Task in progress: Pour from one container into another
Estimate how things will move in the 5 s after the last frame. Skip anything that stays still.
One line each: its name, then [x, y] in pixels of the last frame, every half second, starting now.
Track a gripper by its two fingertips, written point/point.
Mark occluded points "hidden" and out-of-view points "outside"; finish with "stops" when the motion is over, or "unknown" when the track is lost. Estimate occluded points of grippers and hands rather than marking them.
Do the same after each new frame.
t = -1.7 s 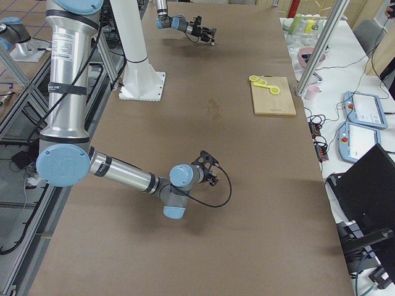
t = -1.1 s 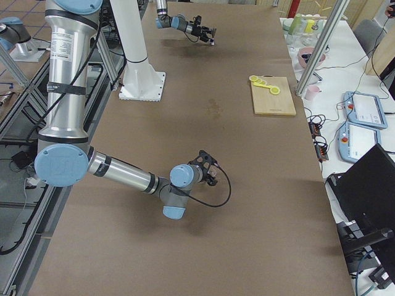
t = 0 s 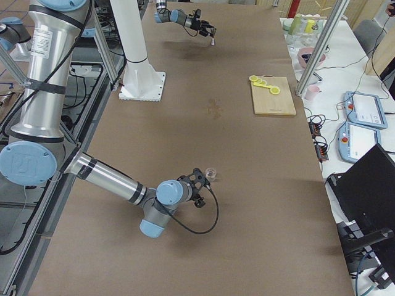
robot's left gripper: [213, 30]/[212, 36] [213, 25]/[212, 32] [214, 20]/[212, 28] [217, 19]/[214, 26] [224, 22]/[220, 29] [233, 22]/[228, 29] [238, 18]/[232, 25] [238, 10]/[231, 17] outside/[232, 6] outside/[228, 3] outside/[218, 0]
robot's right gripper: [188, 187]/[199, 203] [180, 204]/[187, 223] [184, 205]/[188, 225] [196, 193]/[198, 213] [198, 188]/[199, 208] [196, 186]/[195, 206] [201, 183]/[199, 203] [200, 184]/[200, 204] [200, 184]/[200, 204] [205, 181]/[205, 201] [204, 181]/[205, 201]

